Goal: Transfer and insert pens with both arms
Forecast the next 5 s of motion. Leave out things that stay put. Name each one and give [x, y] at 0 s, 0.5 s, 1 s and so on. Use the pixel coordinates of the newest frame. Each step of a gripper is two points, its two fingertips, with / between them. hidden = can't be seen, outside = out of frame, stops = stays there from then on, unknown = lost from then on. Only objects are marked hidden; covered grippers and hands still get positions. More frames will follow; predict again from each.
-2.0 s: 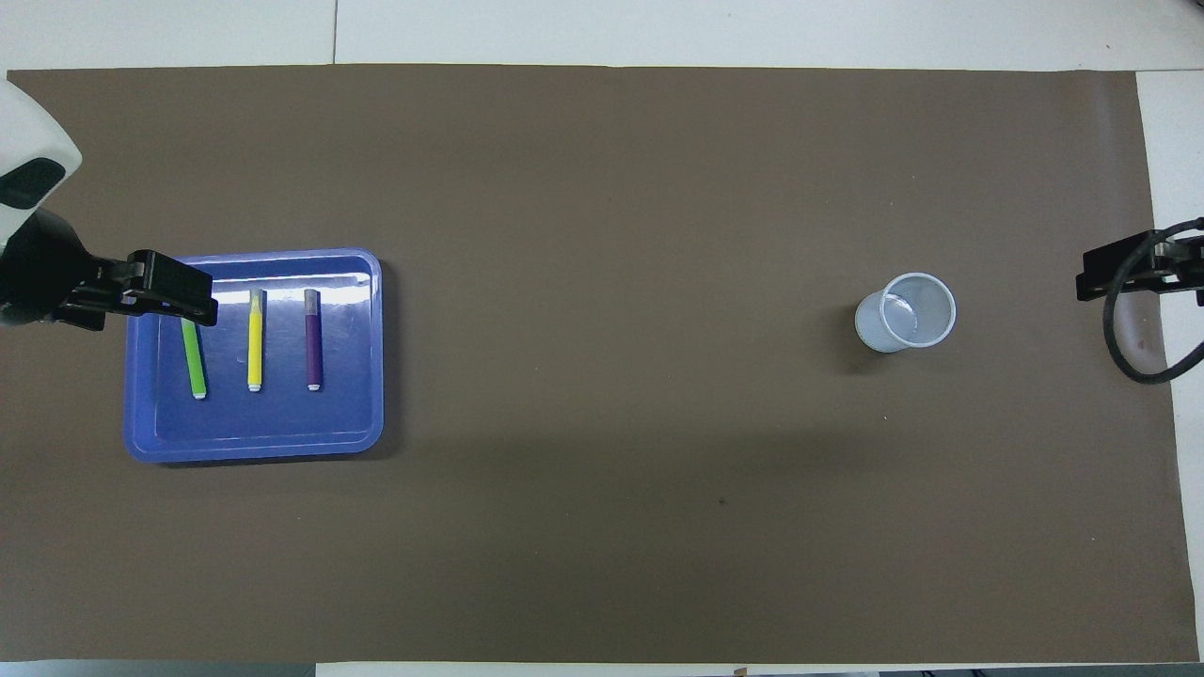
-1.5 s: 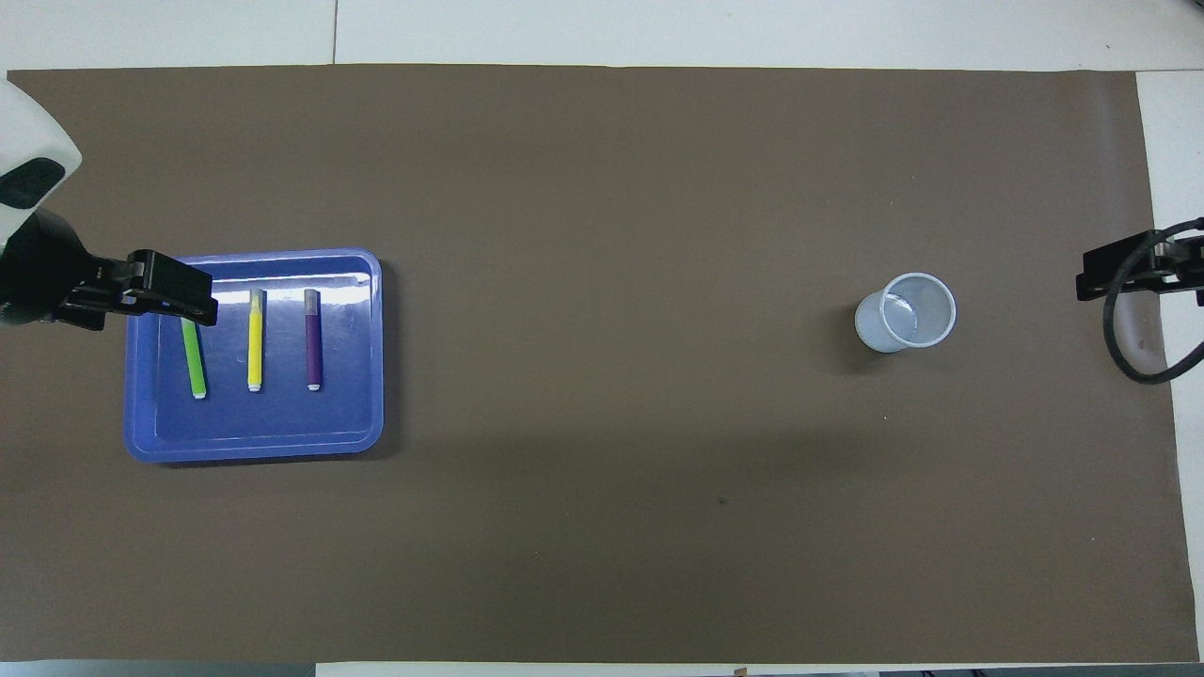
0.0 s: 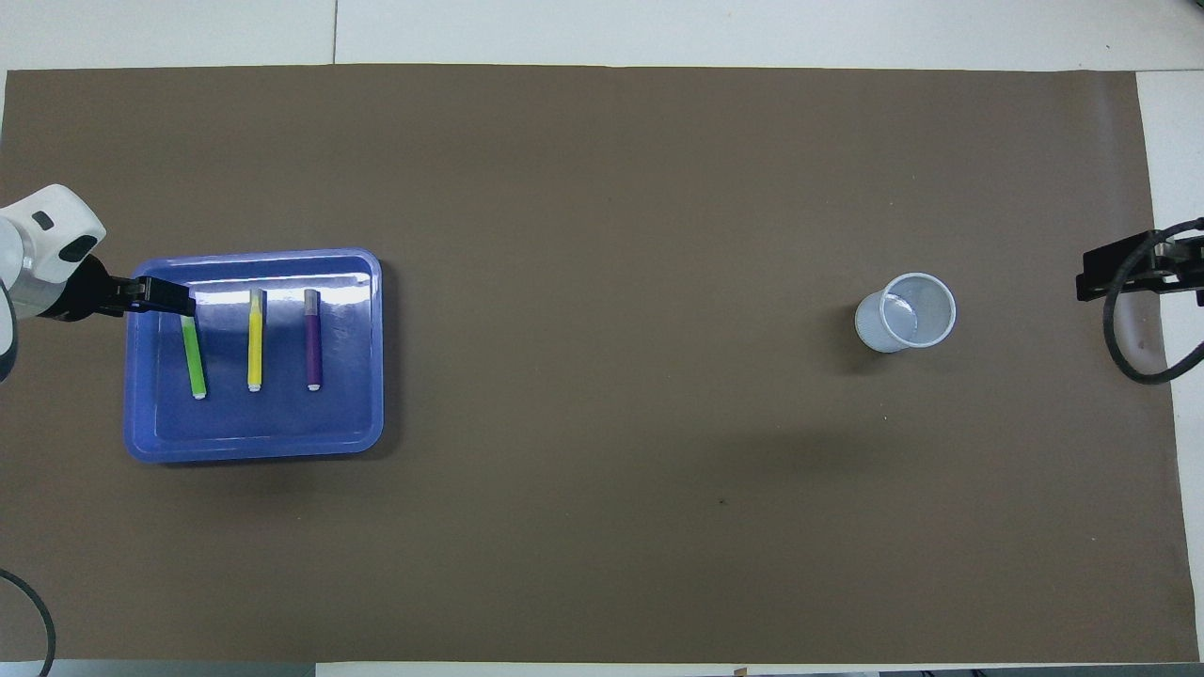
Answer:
green pen: [194, 350] [194, 350] [194, 350] [194, 350] [194, 350] [189, 346] [188, 332] [230, 316] [326, 316] [434, 328] [543, 340]
robot's left gripper: [187, 306]/[120, 307] [203, 318]/[140, 318] [215, 335]/[156, 331] [215, 336]/[165, 332] [203, 337]/[186, 335] [198, 335]/[187, 334] [177, 311]/[164, 312] [234, 289]/[221, 295] [365, 296]/[355, 310] [496, 320]/[491, 338] [560, 343]/[560, 361]
robot's right gripper: [1201, 290]/[1087, 286] [1201, 290]/[1087, 286] [1201, 290]/[1087, 286] [1201, 290]/[1087, 286] [1201, 290]/[1087, 286] [1201, 290]/[1087, 286] [1201, 290]/[1087, 286] [1193, 290]/[1079, 287] [1013, 287]/[920, 276] [826, 301]/[747, 249] [698, 321]/[620, 262]

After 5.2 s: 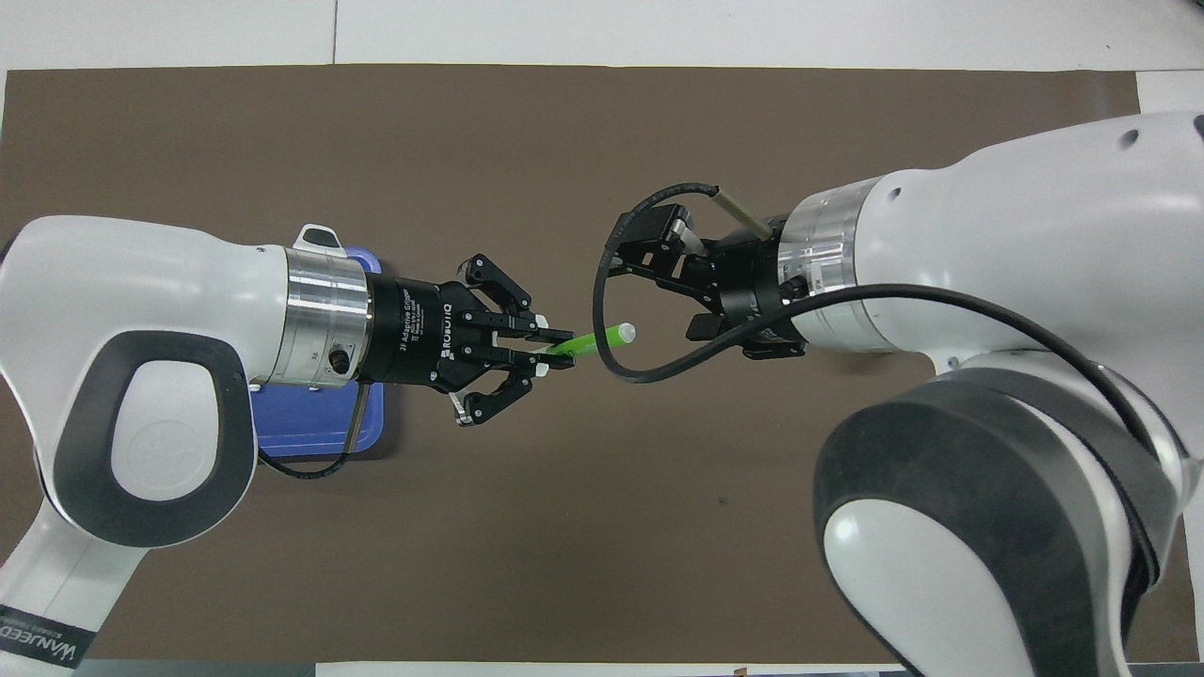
green pen: [581, 344] [590, 341] [599, 338] [609, 337] [616, 335] [691, 317] [830, 308] [918, 296] [939, 287] [929, 295] [918, 314]
robot's left gripper: [567, 339]/[567, 357] [585, 335]/[586, 353] [586, 331]/[588, 349] [589, 331]/[591, 349] [597, 322]/[601, 351] [549, 267]/[562, 366] [435, 282]/[428, 375] [295, 293]/[256, 372] [222, 304]/[149, 333] [248, 311]/[179, 311] [269, 329]/[208, 322]
robot's right gripper: [691, 327]/[613, 269] [670, 365]/[586, 315] [680, 355]/[599, 304] [648, 335]/[623, 318] [655, 321]/[639, 311] [707, 305]/[691, 297] [860, 291]/[842, 290] [980, 268]/[965, 270] [969, 261]/[954, 263] [950, 290]/[937, 293] [950, 295]/[937, 298]

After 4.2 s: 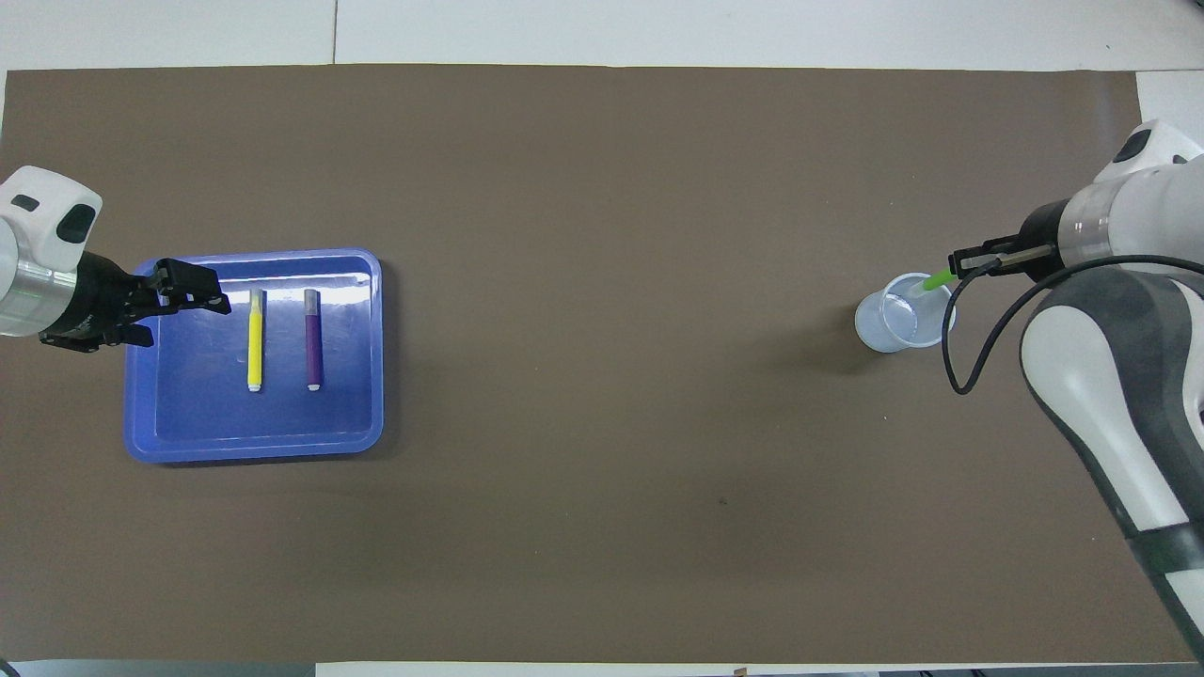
green pen: [935, 284] [924, 304] [922, 315] stops
yellow pen: [256, 340] [256, 340] [256, 340] [256, 340] [252, 340] [235, 335] [219, 326] [277, 306] [392, 279] [500, 282] [630, 324]
robot's left gripper: [230, 305]/[157, 316] [257, 321]/[191, 315] [272, 328]/[214, 322] [275, 331]/[227, 326] [257, 327]/[246, 326] [249, 323]/[238, 322] [223, 308]/[211, 308] [278, 277]/[267, 285] [390, 262]/[384, 279] [522, 281]/[520, 299] [639, 326]/[641, 343]
robot's right gripper: [963, 272]/[948, 274] [948, 295]/[935, 298] [954, 295]/[934, 300] [1011, 254]/[934, 272] [1079, 243]/[986, 251] [1057, 261]/[954, 267] [1093, 268]/[986, 272] [1122, 272]/[1011, 274] [1121, 274]/[1011, 275] [984, 277]/[897, 248] [858, 281]/[770, 248]

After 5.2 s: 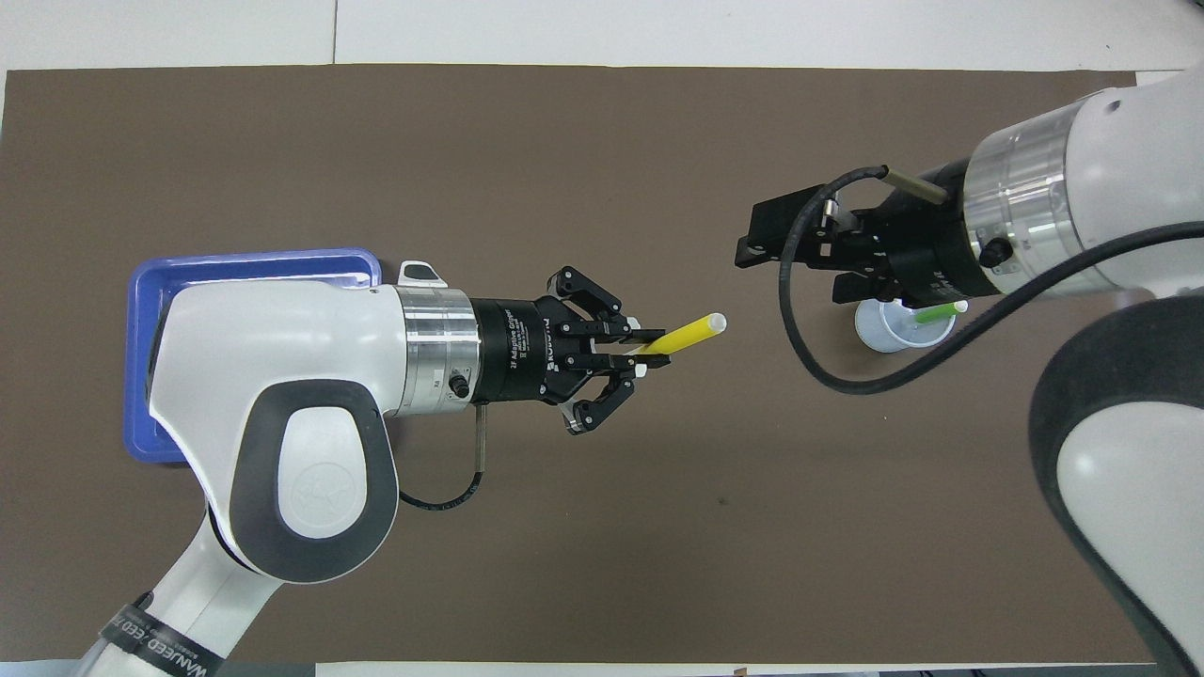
yellow pen: [677, 340] [698, 346] [697, 343] [694, 341] [697, 333] [777, 302] [885, 293] [929, 302] [918, 320] [906, 326] [904, 330]
robot's left gripper: [660, 336]/[663, 354] [681, 343]/[685, 360] [682, 341]/[687, 358] [680, 337]/[685, 354] [680, 333]/[686, 352] [660, 297]/[693, 387] [567, 271]/[594, 359] [485, 293]/[477, 381] [388, 308]/[342, 371] [333, 335]/[263, 342] [344, 344]/[280, 331]
robot's right gripper: [832, 289]/[743, 257] [782, 319]/[691, 294] [765, 322]/[688, 302] [730, 325]/[697, 316] [724, 318]/[706, 314] [825, 274]/[809, 272] [946, 265]/[930, 268] [969, 283]/[954, 286] [941, 306]/[928, 309] [927, 308]/[914, 311] [948, 304]/[896, 315]

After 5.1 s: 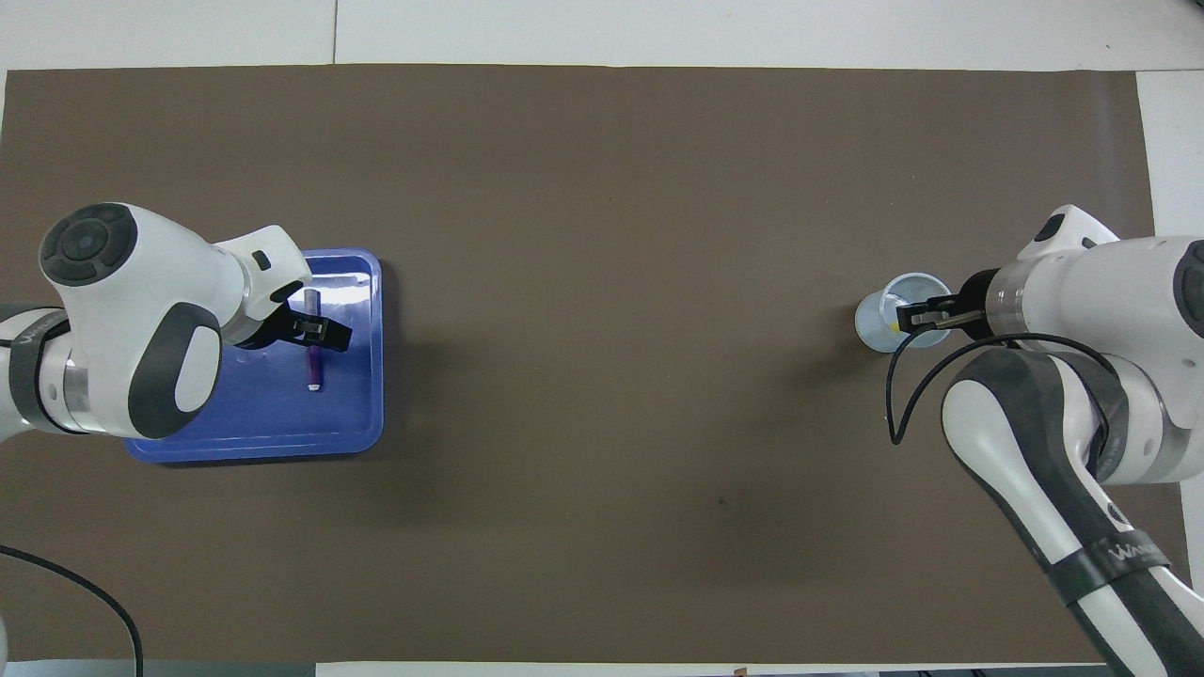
purple pen: [312, 340] [312, 340] [312, 340] [310, 337] [310, 334] [310, 333] [306, 334] [285, 329] [296, 308] [389, 263] [521, 253]
robot's left gripper: [345, 345]/[281, 332] [351, 343]/[295, 330] [342, 334]/[305, 328] [319, 328]/[313, 327] [326, 322]/[299, 318] [330, 321]/[295, 315] [317, 316]/[305, 314] [291, 310]/[279, 309] [292, 285]/[280, 290] [381, 249]/[375, 264] [532, 251]/[530, 267]
robot's right gripper: [956, 299]/[894, 311] [1013, 268]/[932, 283] [1102, 261]/[1002, 266] [1139, 269]/[1030, 274] [1133, 270]/[1026, 274] [1133, 271]/[1026, 275] [1130, 273]/[1023, 278] [1126, 277]/[1020, 282] [1125, 278]/[1019, 282] [1081, 282]/[983, 283] [928, 295]/[842, 272]

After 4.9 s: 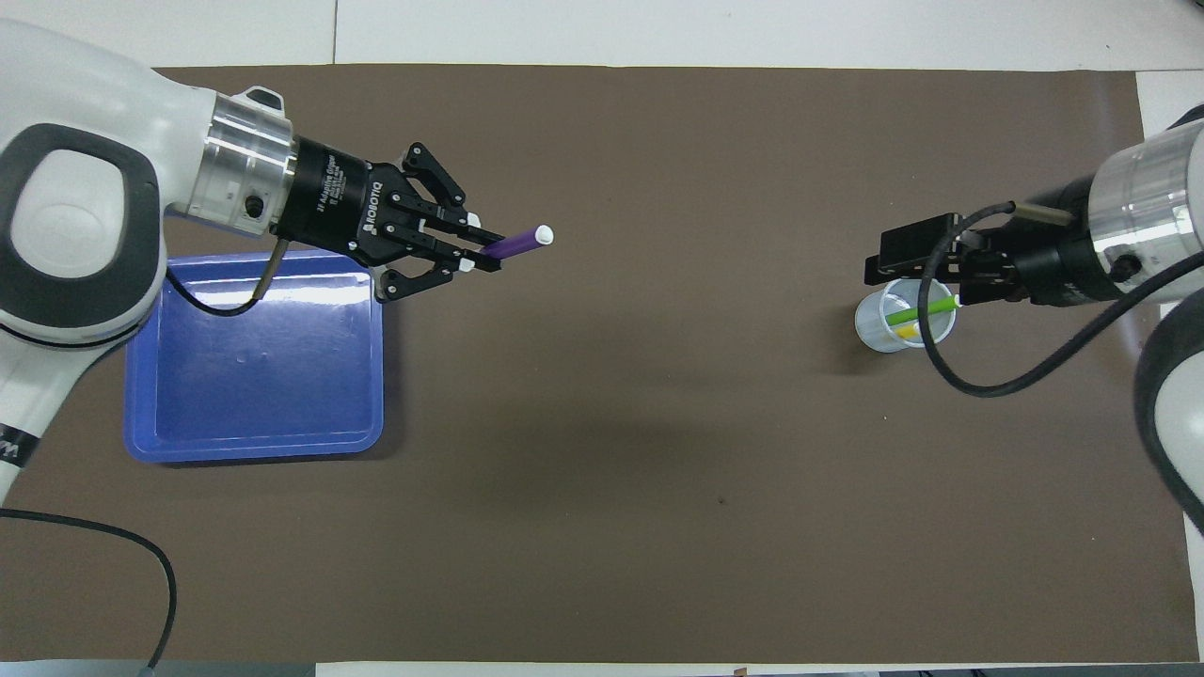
purple pen: [504, 248] [595, 273] [681, 301] [689, 301] [698, 304] [719, 299] [838, 285] [900, 280] [937, 280] [924, 286] [911, 292]
robot's left gripper: [499, 244]/[496, 261] [632, 287]/[634, 304] [667, 304]/[671, 320] [674, 301]/[678, 317] [679, 305]/[683, 320] [668, 276]/[687, 334] [594, 230]/[624, 317] [511, 239]/[506, 331] [366, 271]/[306, 342] [242, 294]/[137, 320] [159, 316]/[53, 310]
robot's right gripper: [954, 292]/[866, 273] [832, 314]/[749, 272] [769, 313]/[688, 271] [752, 301]/[697, 275] [727, 289]/[712, 283] [752, 279]/[736, 274] [896, 262]/[881, 262] [973, 256]/[959, 261] [966, 260]/[953, 266] [949, 266]/[936, 272] [962, 260]/[920, 279]

